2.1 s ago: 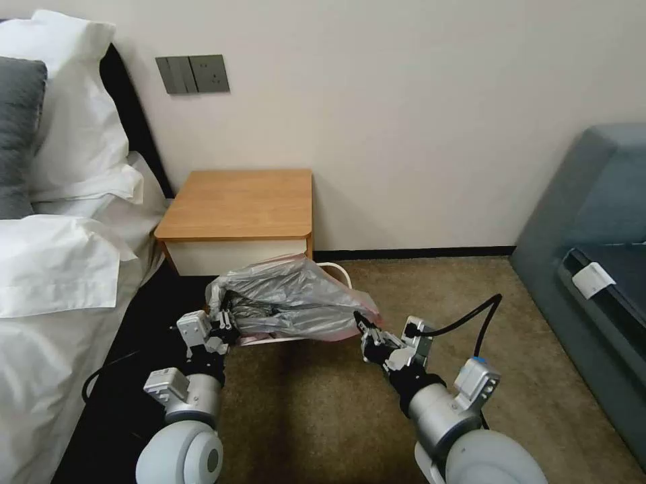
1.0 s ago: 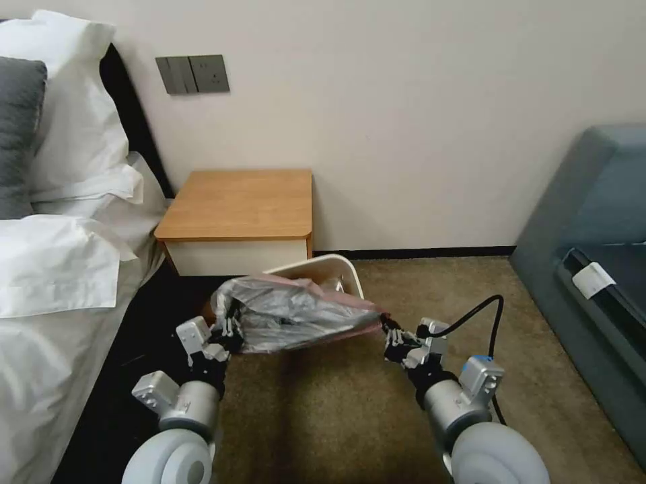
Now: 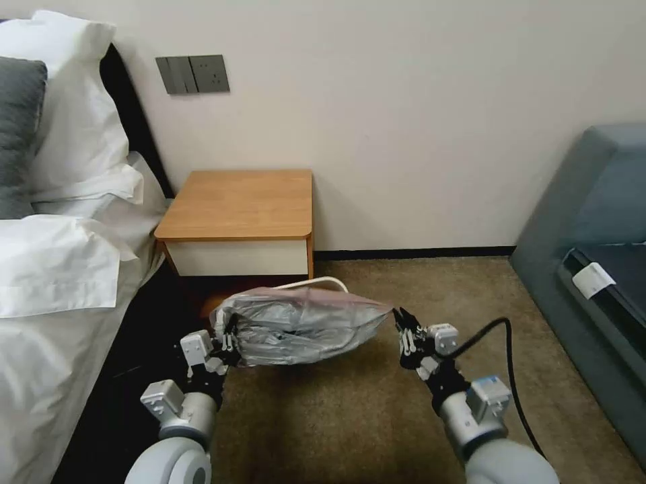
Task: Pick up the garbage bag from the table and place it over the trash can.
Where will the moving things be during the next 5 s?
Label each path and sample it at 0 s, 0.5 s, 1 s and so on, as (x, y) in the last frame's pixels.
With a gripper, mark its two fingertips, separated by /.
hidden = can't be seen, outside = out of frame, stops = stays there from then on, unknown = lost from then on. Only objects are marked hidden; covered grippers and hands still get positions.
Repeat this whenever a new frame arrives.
gray plastic garbage bag: (299, 326) (297, 328) (295, 331) (296, 334) (299, 337) (300, 332) (297, 321) (295, 317) (294, 311) stops
white trash can: (289, 320) (290, 323) (290, 327) (292, 331) (295, 338) (296, 335) (295, 324) (292, 320) (292, 315) stops
robot's right gripper: (401, 310)/(397, 311) (400, 306)/(369, 320) (370, 283)/(337, 320) (368, 278)/(340, 312) (371, 265)/(341, 299) (386, 255)/(355, 286) (401, 256)/(367, 285) (432, 276)/(393, 271) (380, 309)/(359, 285) (374, 305)/(358, 278) (362, 295)/(353, 279)

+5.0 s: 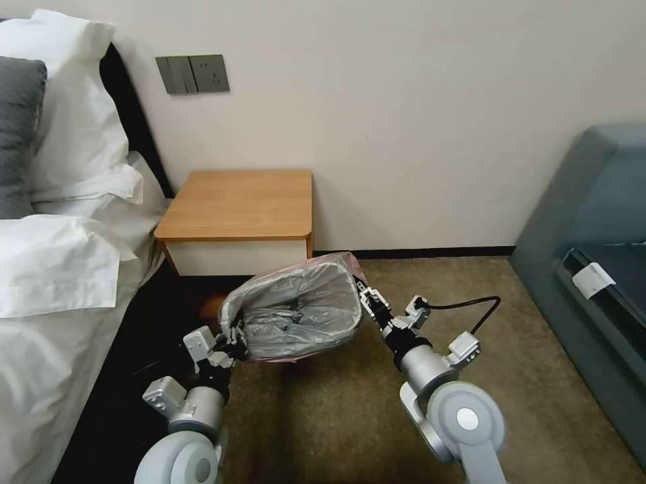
gray plastic garbage bag: (295, 308) (296, 310) (301, 312) (303, 313) (305, 312) (307, 315) (306, 316) (305, 318) (298, 331) (292, 338) (291, 335)
white trash can: (293, 312) (294, 314) (300, 315) (303, 314) (304, 313) (299, 315) (297, 316) (296, 318) (293, 331) (292, 339) (291, 337)
robot's right gripper: (362, 295)/(353, 279) (355, 287)/(355, 286) (362, 290)/(362, 290) (368, 291)/(367, 291) (376, 291)/(376, 291) (410, 313)/(395, 307) (428, 301)/(390, 293) (423, 308)/(386, 298) (387, 266)/(348, 292) (332, 301)/(324, 315) (307, 325)/(307, 325)

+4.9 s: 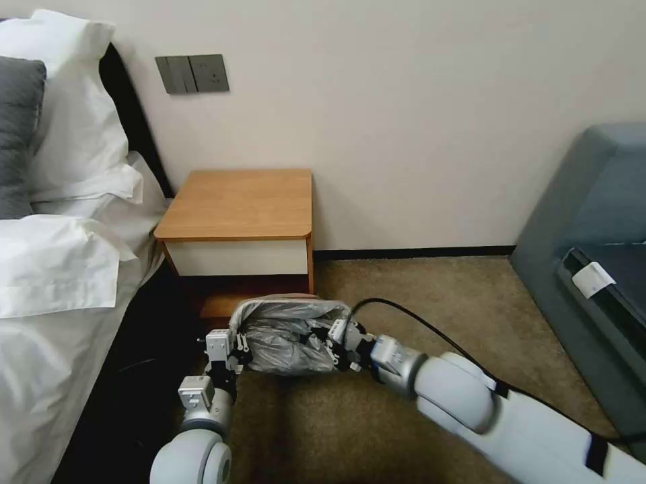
gray plastic garbage bag: (291, 335) (292, 334) (308, 348) (309, 347) (305, 340) (326, 365) (335, 384) (339, 384) (338, 364) stops
white trash can: (291, 337) (292, 336) (308, 349) (308, 348) (304, 341) (322, 365) (331, 385) (335, 385) (334, 373) stops
robot's left gripper: (241, 314)/(243, 314) (241, 312)/(243, 312) (257, 321)/(259, 321) (258, 320)/(260, 320) (251, 322)/(253, 322) (268, 348)/(270, 348) (275, 368)/(276, 367) (269, 369)/(283, 367) (254, 362)/(290, 357) (242, 343)/(282, 337) (228, 311)/(270, 309)
robot's right gripper: (311, 328)/(311, 328) (294, 335)/(294, 336) (289, 333)/(289, 333) (289, 336)/(289, 336) (303, 323)/(303, 323) (360, 266)/(354, 271) (403, 268)/(373, 278) (401, 281)/(358, 297) (389, 288)/(347, 304) (391, 287)/(349, 302) (418, 302)/(373, 310)

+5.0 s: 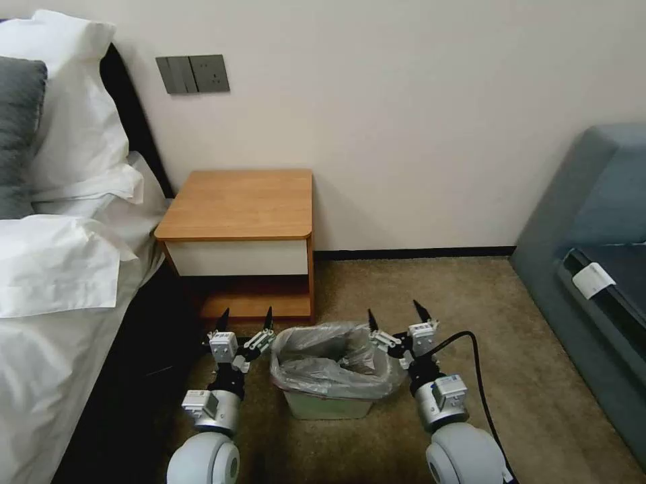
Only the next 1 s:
robot's right gripper: (418, 302)/(373, 310) (431, 302)/(386, 310) (431, 302)/(386, 310)

